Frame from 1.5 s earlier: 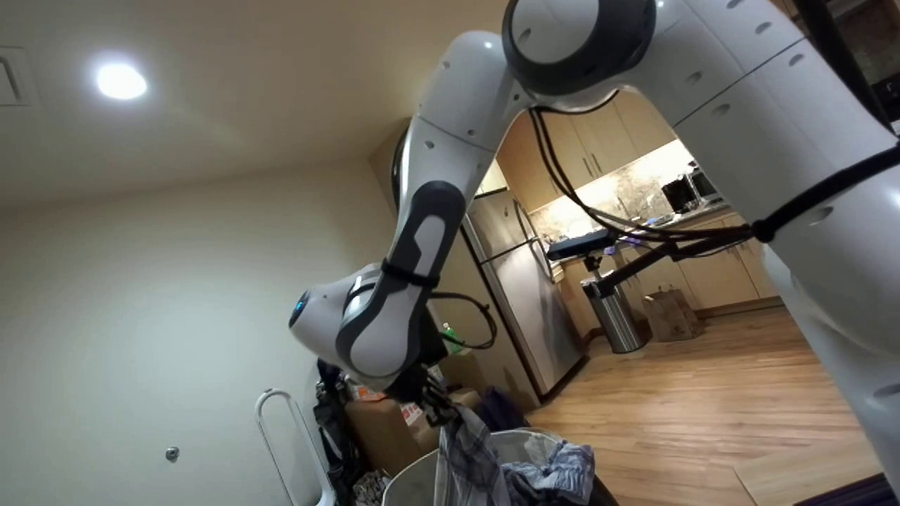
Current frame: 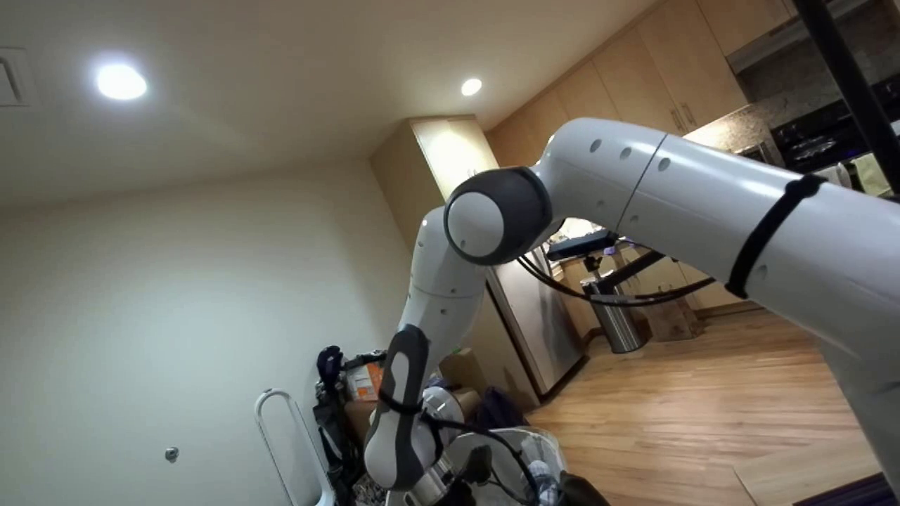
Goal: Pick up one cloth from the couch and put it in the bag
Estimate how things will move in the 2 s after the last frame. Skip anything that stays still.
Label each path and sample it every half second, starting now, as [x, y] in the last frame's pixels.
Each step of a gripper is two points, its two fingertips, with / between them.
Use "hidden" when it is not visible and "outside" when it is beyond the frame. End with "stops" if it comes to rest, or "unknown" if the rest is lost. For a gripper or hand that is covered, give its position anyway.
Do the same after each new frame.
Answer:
blue plaid shirt: [526, 485] [534, 484] [542, 484] stops
gripper: outside outside outside [429, 471]/[431, 496] outside

